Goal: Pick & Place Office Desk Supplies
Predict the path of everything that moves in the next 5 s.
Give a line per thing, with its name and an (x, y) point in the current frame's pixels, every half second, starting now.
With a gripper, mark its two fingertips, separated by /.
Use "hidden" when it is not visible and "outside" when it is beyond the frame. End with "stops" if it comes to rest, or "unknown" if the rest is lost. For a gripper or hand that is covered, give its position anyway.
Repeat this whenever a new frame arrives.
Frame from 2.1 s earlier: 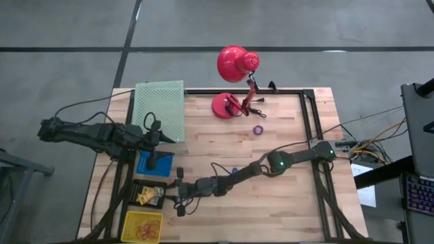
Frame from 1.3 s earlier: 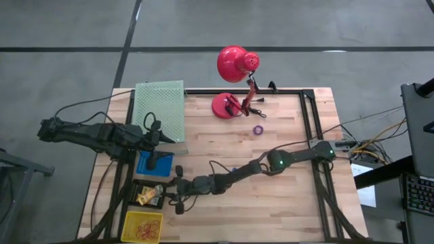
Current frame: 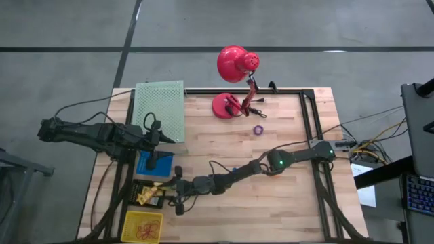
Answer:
robot's right gripper: (158, 196)/(158, 187) (158, 196)/(158, 188) (156, 197)/(155, 188) (158, 195)/(158, 186) (163, 192)/(164, 183) (180, 193)/(180, 184) (181, 195)/(182, 182) (182, 194)/(182, 181) (176, 196)/(177, 182) stops

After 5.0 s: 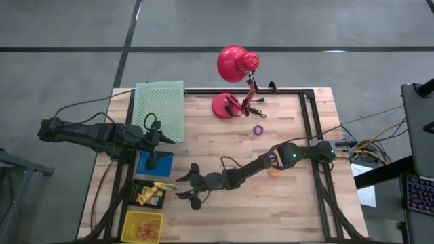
yellow snack packet: (165, 186) (165, 186) (165, 186) (165, 186) (165, 186) (164, 186) (159, 188) (154, 191) (153, 191) (149, 191) (146, 191)
robot's right gripper: (175, 194)/(176, 182) (175, 191)/(176, 181) (172, 192)/(173, 182) (172, 192)/(173, 183) (172, 190)/(173, 184) (172, 188)/(172, 186) (169, 190)/(169, 188) (162, 191)/(162, 189) (163, 191)/(163, 189) (155, 188)/(155, 186) (154, 192)/(154, 190)

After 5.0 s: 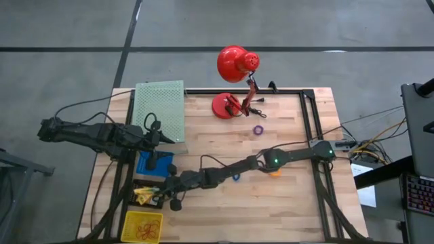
robot's right gripper: (154, 192)/(154, 190) (154, 193)/(154, 188) (154, 193)/(154, 187) (154, 193)/(154, 186) (157, 199)/(156, 191) (157, 210)/(155, 201) (165, 202)/(163, 194) (199, 202)/(198, 194) (225, 183)/(225, 174) (247, 164)/(247, 156) (261, 154)/(262, 145)

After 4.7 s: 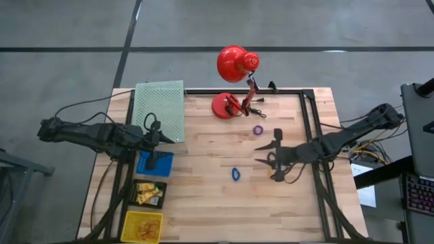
robot's right gripper: (254, 159)/(254, 151) (266, 145)/(268, 137) (270, 142)/(271, 135) (269, 141)/(270, 134) (264, 147)/(267, 143) (248, 159)/(251, 156) (237, 166)/(240, 163) (234, 170)/(238, 167) (232, 167)/(236, 165) (237, 172)/(241, 169) (236, 174)/(240, 171)

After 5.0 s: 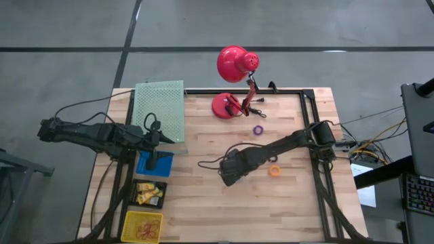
blue hair tie: hidden hidden hidden hidden (207, 169) (197, 170) (193, 171) (190, 173) stops
robot's right gripper: (236, 174)/(240, 171) (236, 174)/(240, 172) (238, 173)/(239, 173) (229, 171)/(230, 170) (204, 169)/(205, 168) (194, 169)/(195, 168) (193, 169)/(194, 168) (189, 171)/(190, 170) stops

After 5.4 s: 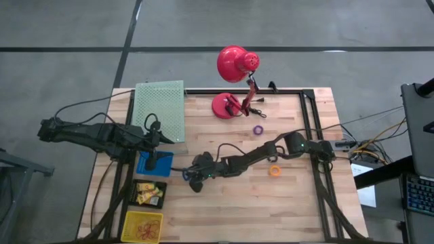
robot's left gripper: (174, 144)/(173, 155) (174, 144)/(173, 155) (174, 144)/(173, 155) (174, 144)/(173, 155) (174, 144)/(173, 155) (174, 144)/(173, 155) (174, 144)/(173, 155) (178, 141)/(178, 152) (184, 150)/(184, 161) (188, 169)/(188, 180) (185, 175)/(186, 184)
robot's right gripper: (185, 174)/(188, 169) (186, 173)/(189, 166) (201, 167)/(203, 159) (231, 159)/(231, 150) (249, 144)/(250, 136) stops

